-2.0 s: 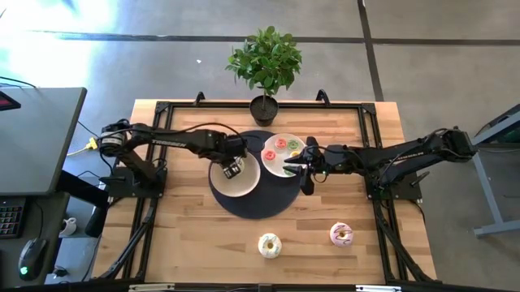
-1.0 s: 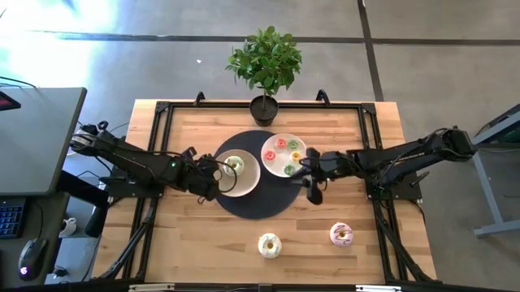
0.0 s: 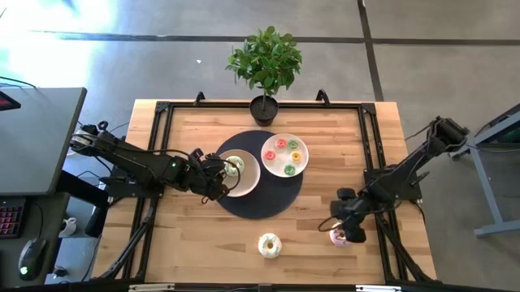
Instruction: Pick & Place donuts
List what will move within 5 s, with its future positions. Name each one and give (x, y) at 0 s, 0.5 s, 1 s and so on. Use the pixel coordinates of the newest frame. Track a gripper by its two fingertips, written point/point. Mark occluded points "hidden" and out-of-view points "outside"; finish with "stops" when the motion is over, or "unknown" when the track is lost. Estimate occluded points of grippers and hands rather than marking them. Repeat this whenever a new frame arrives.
pink donut with chocolate drizzle: (341, 234) (326, 219) (310, 204) (286, 188) (254, 178) (245, 173) stops
robot's left gripper: (222, 167)/(225, 171) (222, 170)/(225, 175) (229, 184)/(231, 188) (242, 185)/(244, 189) (243, 185)/(245, 189) (243, 185)/(245, 189) (243, 185)/(245, 190) (243, 185)/(245, 189) (249, 186)/(251, 191) (263, 223)/(264, 228) (265, 240)/(266, 245)
robot's right gripper: (339, 229)/(337, 219) (340, 230)/(338, 220) (322, 226)/(322, 225) (291, 181)/(292, 181) (255, 175)/(256, 174) (250, 167)/(251, 165) (246, 170)/(249, 164) (249, 172)/(251, 163) (280, 202)/(281, 193) (291, 217)/(292, 208) (293, 224)/(295, 214)

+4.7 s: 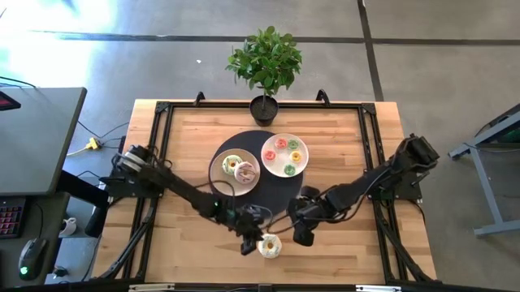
white donut with sprinkles: (270, 246) (270, 246) (270, 246) (270, 246) (271, 247) (271, 247) (271, 247) (270, 245) (250, 220) hidden (230, 180)
robot's left gripper: (263, 236)/(263, 240) (265, 239)/(265, 243) (264, 241)/(264, 241) (266, 238)/(266, 238) (270, 233)/(270, 233) (272, 235)/(272, 235) (271, 233)/(271, 240) (269, 234)/(270, 239) (259, 230)/(259, 230) (229, 185)/(229, 186) (226, 175)/(227, 176)

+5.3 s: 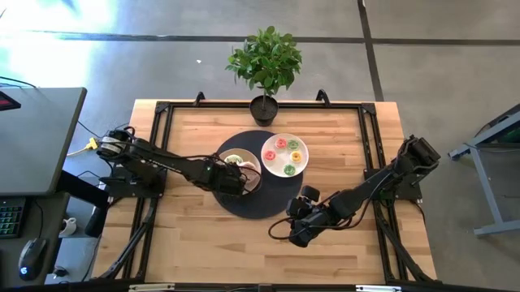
robot's left gripper: (227, 174)/(228, 178) (226, 169)/(228, 175) (228, 173)/(231, 180) (207, 147)/(210, 155) (192, 148)/(193, 155) (203, 157)/(204, 163) (206, 161)/(207, 167) stops
robot's right gripper: (287, 220)/(290, 210) (287, 220)/(290, 210) (288, 221)/(291, 210) (313, 179)/(314, 167) (329, 167)/(331, 156) (335, 165)/(337, 154) (335, 167)/(337, 156) (333, 172)/(334, 162) (332, 185)/(331, 174) (333, 190)/(332, 179) (331, 181)/(331, 170)

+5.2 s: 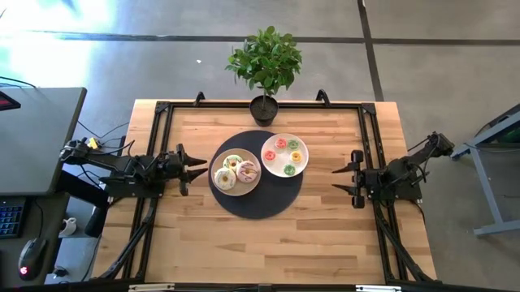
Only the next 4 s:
robot's right gripper: (332, 184)/(332, 173) (328, 172)/(329, 161) (328, 161)/(331, 151) stops

